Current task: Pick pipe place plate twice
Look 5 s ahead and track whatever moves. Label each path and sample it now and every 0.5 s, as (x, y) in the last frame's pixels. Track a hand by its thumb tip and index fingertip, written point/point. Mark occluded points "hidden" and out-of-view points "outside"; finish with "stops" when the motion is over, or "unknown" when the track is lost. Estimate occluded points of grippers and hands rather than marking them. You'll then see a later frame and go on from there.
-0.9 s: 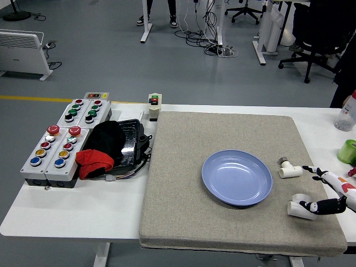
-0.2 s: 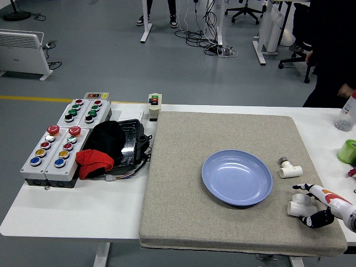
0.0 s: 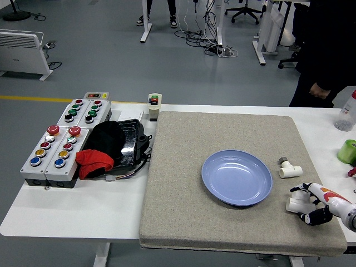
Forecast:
large white T-shaped pipe fitting: (300, 203) (274, 172) (248, 177) (239, 182) stops
small white pipe tee with metal end: (289, 169) hidden (289, 169) (289, 169) (289, 169) (289, 169) (289, 169) (288, 157) (235, 154) (223, 171) (223, 171)
white and black robot hand: (298, 214)/(290, 190) (271, 182)/(264, 158) (246, 187)/(237, 164) (248, 175)/(252, 140) (270, 177)/(274, 145) (279, 178)/(280, 151) (279, 177)/(278, 157) (278, 164)/(276, 153) (226, 161)/(223, 150) (222, 163)/(224, 128) (262, 125)/(278, 95)
human hand on the left: outside outside outside outside (243, 14)/(241, 20) (234, 31)/(233, 38) (251, 49)/(256, 52) (273, 55)/(270, 59) (329, 58)/(327, 62) (305, 95)/(302, 100) outside
human hand on the right: (310, 92)/(314, 96) outside outside outside outside (243, 12)/(240, 16) (246, 48)/(249, 55) (269, 58)/(270, 62) (330, 62)/(328, 66) (342, 78)/(345, 80) outside

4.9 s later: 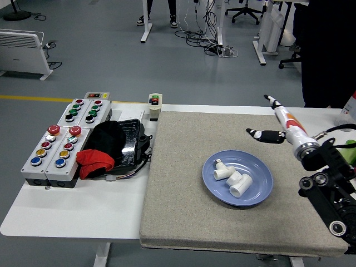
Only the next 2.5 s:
clear plastic bottle with red cap: (348, 113) (348, 113) (348, 113) (349, 118) (351, 123) (354, 127)
white and black robot hand: (246, 130)/(264, 96) (323, 106)/(335, 93) outside outside outside outside
human hand on the left: outside (305, 106)/(300, 110) (343, 106)/(337, 109) (345, 111)/(339, 119) (333, 118)/(325, 127) (283, 127)/(265, 129)

